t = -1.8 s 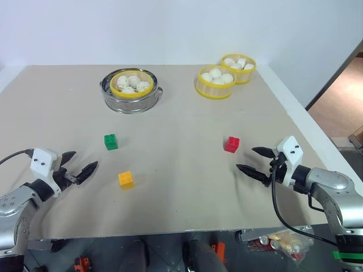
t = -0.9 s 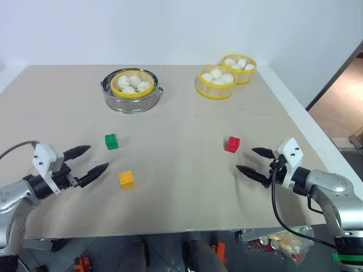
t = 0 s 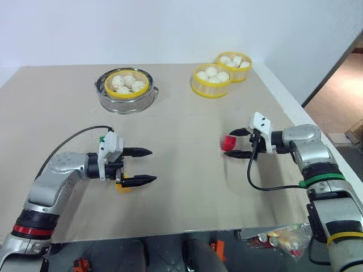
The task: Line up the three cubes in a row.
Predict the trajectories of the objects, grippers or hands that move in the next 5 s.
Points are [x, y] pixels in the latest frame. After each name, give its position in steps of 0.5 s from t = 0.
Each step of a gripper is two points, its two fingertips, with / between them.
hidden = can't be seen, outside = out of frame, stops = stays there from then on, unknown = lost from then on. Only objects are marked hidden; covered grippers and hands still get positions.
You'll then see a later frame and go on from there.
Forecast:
red cube: [229, 143] [214, 142] [199, 141] [185, 148] [179, 152] stops
left gripper: [153, 153]/[157, 177] [147, 151]/[153, 174] [141, 148]/[149, 171] [134, 151]/[143, 173] [131, 152]/[140, 174] [118, 142]/[132, 162] [106, 133]/[124, 150] [87, 126]/[109, 139] [84, 126]/[108, 130] [84, 129]/[109, 131] [88, 135]/[111, 137]
right gripper: [229, 134]/[223, 153] [213, 133]/[210, 148] [198, 132]/[196, 144] [183, 139]/[181, 150] [176, 142]/[175, 155] [178, 134]/[177, 151] [180, 127]/[178, 146] [183, 124]/[180, 147] [187, 120]/[182, 143] stops

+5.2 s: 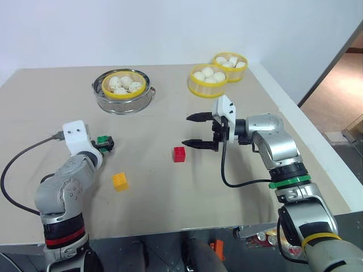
green cube: [104, 143] [104, 143] [104, 143] [109, 139] [135, 130] [151, 145] [156, 153] [154, 158] [153, 158] stops
left gripper: [90, 138]/[111, 139] [94, 138]/[112, 138] [95, 139]/[111, 139] [102, 134]/[116, 137] [133, 122]/[143, 134] [152, 137]/[158, 150] [159, 146]/[163, 158] [156, 150]/[160, 163] [156, 150]/[159, 166] [155, 142]/[157, 164] [141, 131]/[152, 152]
right gripper: [186, 118]/[181, 142] [180, 119]/[178, 144] [180, 118]/[178, 144] [181, 118]/[178, 144] [182, 117]/[180, 142] [186, 117]/[183, 143] [187, 118]/[184, 143] [188, 120]/[185, 144] [188, 120]/[185, 145] [188, 120]/[185, 145] [191, 121]/[188, 146]

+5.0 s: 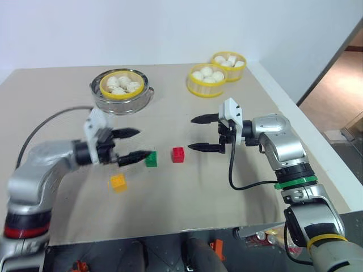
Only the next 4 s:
yellow cube: [119, 182] [121, 181] [119, 182] [119, 182] [118, 164] [118, 158] [121, 159] [123, 159] [125, 160]
left gripper: [141, 131]/[152, 152] [117, 159]/[132, 178] [125, 166]/[134, 189] [122, 174]/[129, 193] [120, 157]/[128, 171] [120, 151]/[127, 165] [123, 152]/[129, 166] [125, 153]/[130, 167] [126, 154]/[132, 167]
right gripper: [191, 121]/[188, 146] [188, 122]/[186, 147] [184, 129]/[184, 154] [183, 137]/[187, 164] [182, 138]/[186, 164] [183, 135]/[185, 162] [185, 134]/[187, 161] stops

